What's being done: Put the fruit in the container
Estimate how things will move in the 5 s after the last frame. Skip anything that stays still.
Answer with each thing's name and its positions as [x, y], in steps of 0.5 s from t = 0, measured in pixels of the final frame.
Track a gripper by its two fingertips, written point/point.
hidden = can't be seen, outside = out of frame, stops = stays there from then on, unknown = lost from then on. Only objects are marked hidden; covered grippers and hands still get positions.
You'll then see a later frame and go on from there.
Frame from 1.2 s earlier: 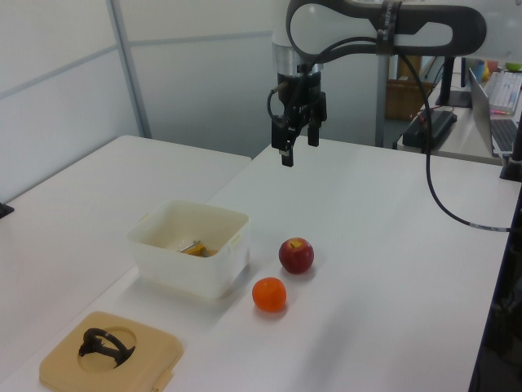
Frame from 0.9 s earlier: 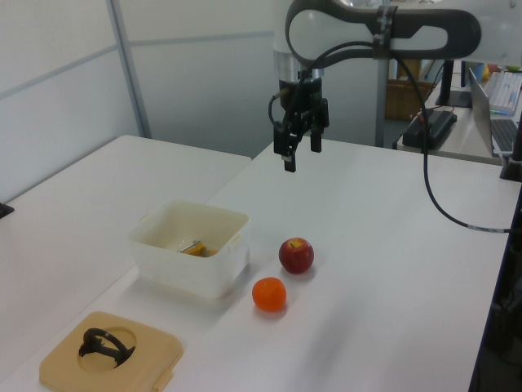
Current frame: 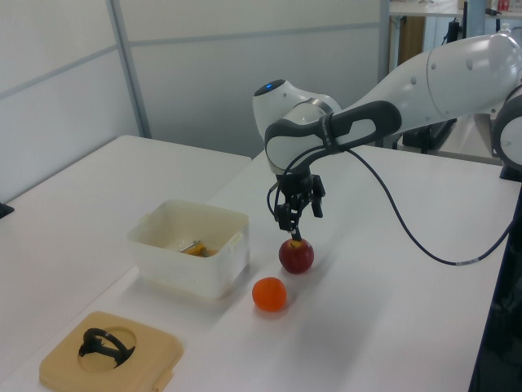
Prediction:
red apple: [296, 256] [296, 256] [295, 257] [271, 207] [224, 181] [208, 217] [216, 241] stops
orange: [269, 294] [269, 294] [269, 294] [269, 294] [269, 294] [269, 294] [269, 294] [269, 294] [268, 290] [254, 262] [224, 204]
gripper: [318, 218]/[298, 239] [310, 237]/[291, 259] [306, 247]/[289, 267] [289, 193]/[270, 210] [227, 169]/[207, 186] [225, 184]/[202, 203] [268, 215]/[249, 236] [280, 268]/[265, 293] [280, 282]/[265, 309] [267, 256]/[252, 278] [238, 196]/[222, 218]

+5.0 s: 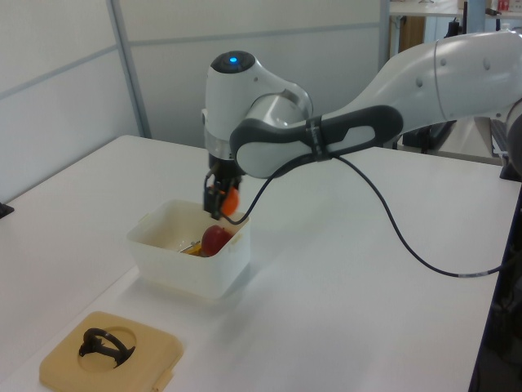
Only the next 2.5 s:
orange: [222, 200] [177, 214] [167, 254] [162, 248] stops
gripper: [233, 195]/[216, 217] [188, 212]/[167, 229] [211, 204]/[183, 222] [269, 188]/[242, 207] [298, 170]/[272, 191] [304, 163]/[278, 184]

